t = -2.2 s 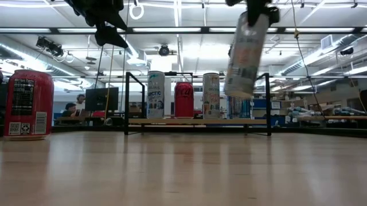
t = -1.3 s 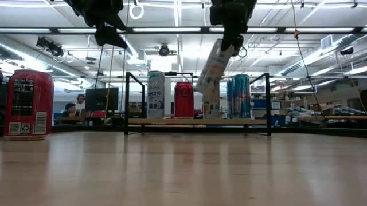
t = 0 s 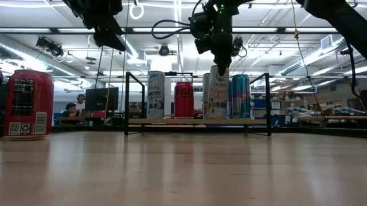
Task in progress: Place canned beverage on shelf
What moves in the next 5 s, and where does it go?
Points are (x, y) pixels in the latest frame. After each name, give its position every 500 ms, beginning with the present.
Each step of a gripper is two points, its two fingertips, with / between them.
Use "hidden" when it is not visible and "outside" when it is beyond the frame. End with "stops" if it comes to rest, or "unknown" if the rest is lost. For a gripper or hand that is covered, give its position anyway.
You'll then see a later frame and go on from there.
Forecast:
robot's left gripper: (124, 49)/(122, 35) (124, 49)/(122, 35) (124, 49)/(122, 35) (124, 50)/(122, 35) (124, 50)/(121, 36) (124, 50)/(121, 36) (122, 52)/(117, 39) (86, 66)/(81, 52) (54, 66)/(35, 50) (56, 66)/(30, 52) (57, 67)/(30, 53)
robot's right gripper: (221, 76)/(221, 80) (220, 76)/(220, 81) (217, 74)/(217, 77) (213, 57)/(214, 62) (205, 39)/(206, 51) (197, 25)/(195, 40) (191, 15)/(190, 33) outside/(187, 11) outside outside outside

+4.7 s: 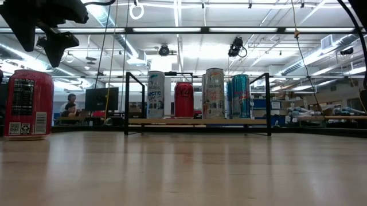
red Coca-Cola can: (29, 105) (29, 105) (29, 105) (30, 105) (30, 105) (48, 98) (101, 68) (157, 58) (180, 65) (184, 76) (176, 88)
robot's left gripper: (56, 67)/(32, 53) (53, 67)/(20, 54) (51, 78)/(18, 66) (55, 83)/(23, 73) (52, 92)/(21, 82) (62, 85)/(37, 77) (103, 57)/(91, 47) (153, 42)/(158, 30) (172, 58)/(182, 49) (172, 68)/(183, 59) (171, 83)/(182, 76)
robot's right gripper: outside outside outside outside outside outside outside outside/(187, 13) (206, 6)/(206, 16) outside outside

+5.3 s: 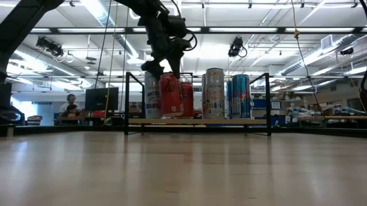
robot's left gripper: (165, 85)/(177, 79) (167, 85)/(178, 79) (170, 85)/(181, 78) (169, 85)/(181, 78) (172, 80)/(184, 72) (172, 60)/(183, 50) (165, 36)/(172, 24) (156, 18)/(163, 4) (152, 11)/outside stops
robot's right gripper: outside outside outside outside outside outside outside/(210, 11) outside (170, 26)/(177, 33) (167, 57)/(180, 59) (171, 69)/(186, 70)

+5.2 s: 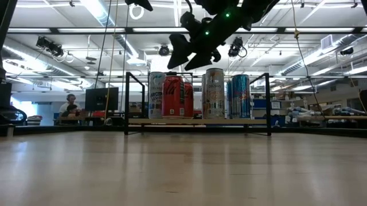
red Coca-Cola can: (173, 97) (173, 97) (173, 97) (173, 97) (173, 97) (172, 97) (168, 97) (162, 96) (157, 92) (162, 97) (162, 97)
robot's right gripper: (169, 68)/(186, 69) (166, 76)/(186, 75) (164, 78)/(186, 80) (164, 82)/(186, 84) (163, 84)/(183, 87) (165, 85)/(182, 86) (160, 85)/(174, 87) (155, 83)/(168, 86) (152, 78)/(165, 81) (154, 82)/(168, 85) (154, 82)/(169, 86)

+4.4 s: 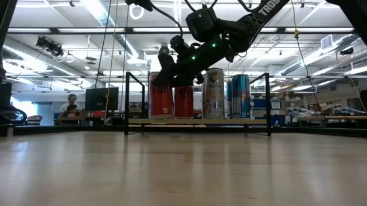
robot's left gripper: (152, 10)/outside (152, 10)/outside (152, 10)/outside (152, 10)/outside (151, 11)/outside (145, 15)/(152, 2) (144, 15)/(150, 3) (144, 15)/(150, 3) (140, 17)/(147, 6) stops
robot's right gripper: (154, 82)/(167, 85) (154, 82)/(169, 85) (154, 80)/(169, 83) (157, 53)/(172, 62) (163, 14)/(174, 30) (156, 36)/(169, 50) (153, 57)/(168, 67) (154, 64)/(169, 71) (149, 71)/(165, 76) (149, 65)/(164, 70) (154, 73)/(169, 78)

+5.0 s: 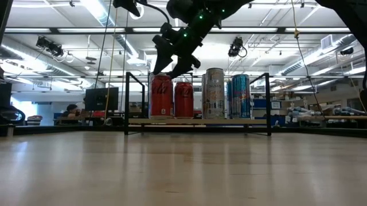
red Coca-Cola can: (162, 97) (162, 97) (162, 97) (163, 97) (171, 97) (178, 97) stops
robot's right gripper: (154, 73)/(169, 78) (154, 75)/(169, 80) (157, 77)/(169, 81) (161, 78)/(170, 82) (179, 77)/(185, 78) (185, 77)/(190, 78) (175, 49)/(179, 54) (176, 53)/(180, 57) (175, 68)/(178, 71) (174, 76)/(177, 78) (172, 72)/(176, 73)

